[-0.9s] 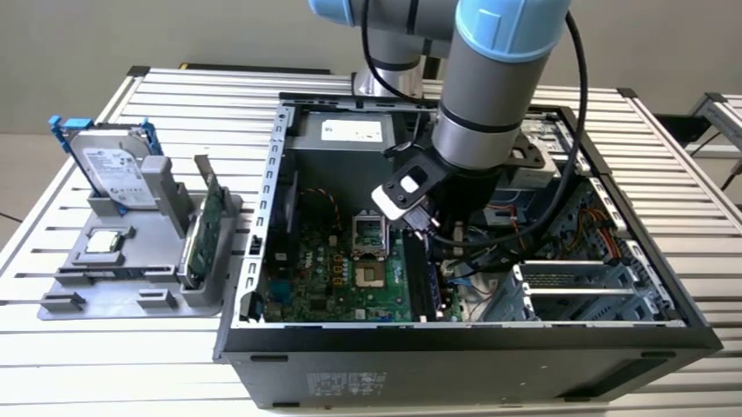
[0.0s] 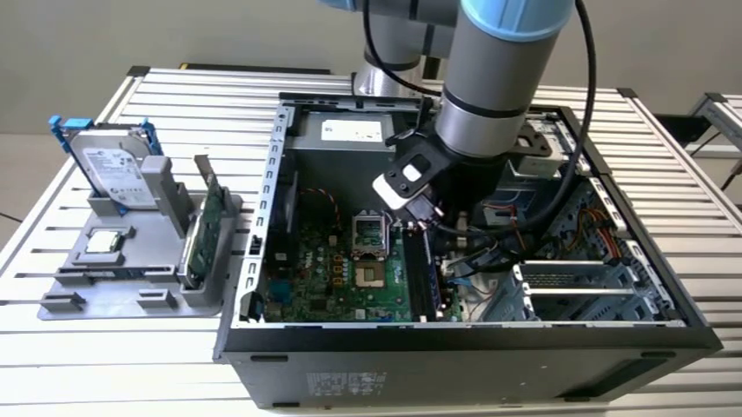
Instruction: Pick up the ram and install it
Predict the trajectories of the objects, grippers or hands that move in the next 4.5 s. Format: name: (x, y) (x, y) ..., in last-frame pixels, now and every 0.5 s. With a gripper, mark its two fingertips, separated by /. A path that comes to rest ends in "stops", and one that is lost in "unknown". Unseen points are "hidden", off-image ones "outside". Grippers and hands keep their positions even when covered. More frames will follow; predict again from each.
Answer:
gripper: (437, 253)/(437, 253) (438, 249)/(438, 249) (440, 245)/(440, 245) (441, 241)/(441, 241) (443, 237)/(443, 237) (445, 233)/(445, 233) (446, 229)/(446, 229) (447, 225)/(447, 225) (449, 220)/(449, 220) (450, 219)/(450, 219)

